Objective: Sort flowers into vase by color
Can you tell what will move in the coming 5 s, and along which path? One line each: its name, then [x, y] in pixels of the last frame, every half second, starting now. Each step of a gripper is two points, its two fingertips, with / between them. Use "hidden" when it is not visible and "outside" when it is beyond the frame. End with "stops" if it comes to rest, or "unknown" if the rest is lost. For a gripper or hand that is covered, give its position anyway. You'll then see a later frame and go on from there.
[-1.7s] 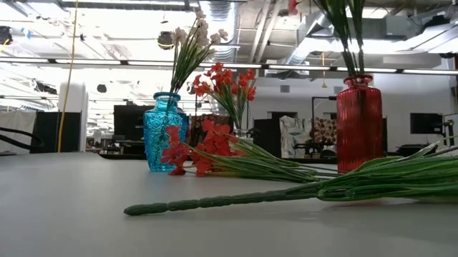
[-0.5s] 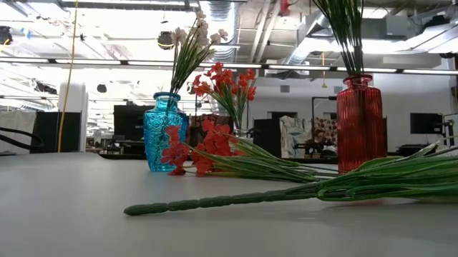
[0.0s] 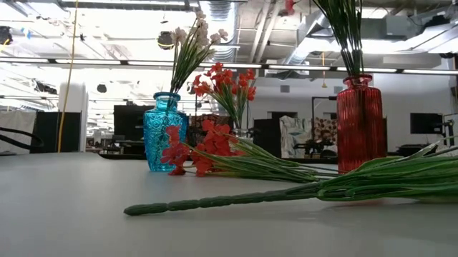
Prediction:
red ribbed glass vase: [361, 128] [356, 127] [351, 127] [349, 126] [348, 126] [352, 126] [363, 127] [371, 127] [372, 128] stops
pink flower bunch: [352, 37] [349, 37] [346, 37] [343, 37] [340, 37] [344, 38] [356, 39] [364, 40] [366, 40] stops
pink flower bunch: [341, 36] [335, 36] [328, 36] [324, 36] [322, 36] [327, 36] [341, 36] [350, 36] [353, 36] [356, 37] [358, 37]
robot's right gripper: outside outside outside outside outside outside [355, 12]/[354, 13] [365, 25]/[364, 28] [372, 23]/[366, 34] [418, 38]/[399, 53] [437, 35]/[420, 47]

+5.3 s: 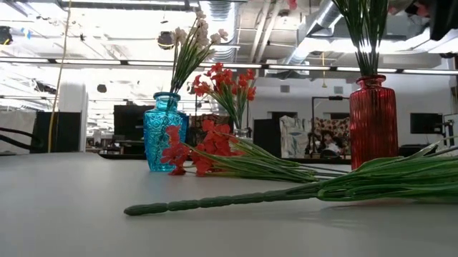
white flower bunch: hidden hidden hidden hidden hidden hidden hidden hidden [437, 89] [430, 58] [406, 26]
robot's right gripper: outside/[440, 40] outside outside outside outside outside outside outside outside outside outside

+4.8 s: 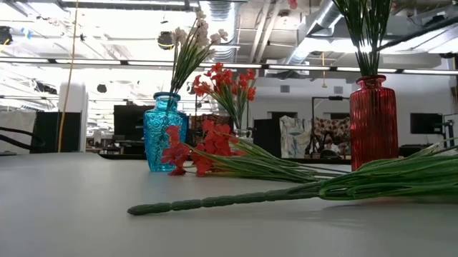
white flower bunch: [426, 31] [376, 18] [335, 10] [328, 18] [325, 24] [319, 29] hidden hidden hidden hidden [168, 26]
robot's left gripper: outside outside outside outside outside outside outside outside outside outside [178, 13]/[179, 12]

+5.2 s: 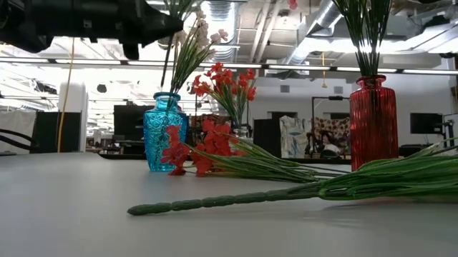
white flower bunch: [174, 29] [178, 35] [186, 43] [195, 53] [194, 50] stops
robot's left gripper: [182, 25]/[182, 24] [185, 45]/[185, 44] [184, 54]/[185, 52] [176, 58]/[179, 52] [160, 36]/[158, 25] [145, 18]/[134, 0] outside outside [356, 49]/[410, 12] [350, 140]/[396, 136] [343, 152]/[386, 150]

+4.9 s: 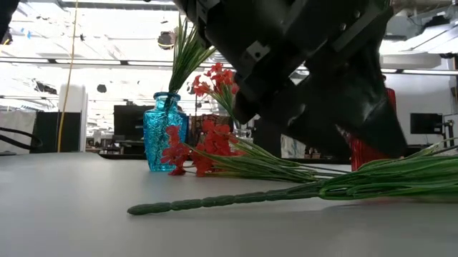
white flower bunch: [361, 185] [361, 185] [362, 179] hidden hidden hidden hidden hidden [183, 18] [170, 18] [147, 18]
robot's left gripper: [344, 152]/[387, 150] [351, 196]/[399, 207] [369, 188]/[379, 190] [336, 133]/[336, 133] outside outside outside outside outside outside outside

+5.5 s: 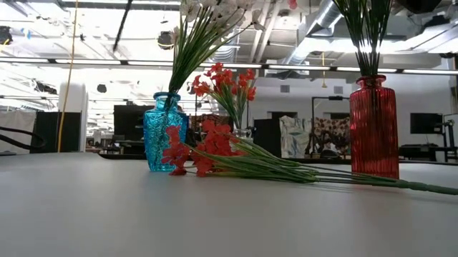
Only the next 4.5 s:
white flower bunch: [125, 18] [144, 27] [155, 33] [156, 39] [160, 53] stops
robot's left gripper: outside outside [162, 10]/[162, 9] [163, 34]/[164, 32] [159, 56]/[164, 48] [147, 62]/[146, 54] [122, 64]/[116, 52] [114, 64]/[105, 50] [113, 67]/[104, 52] [113, 67]/[105, 53]
robot's right gripper: outside outside outside outside outside outside outside outside [369, 42]/[346, 69] [286, 132]/[294, 126]

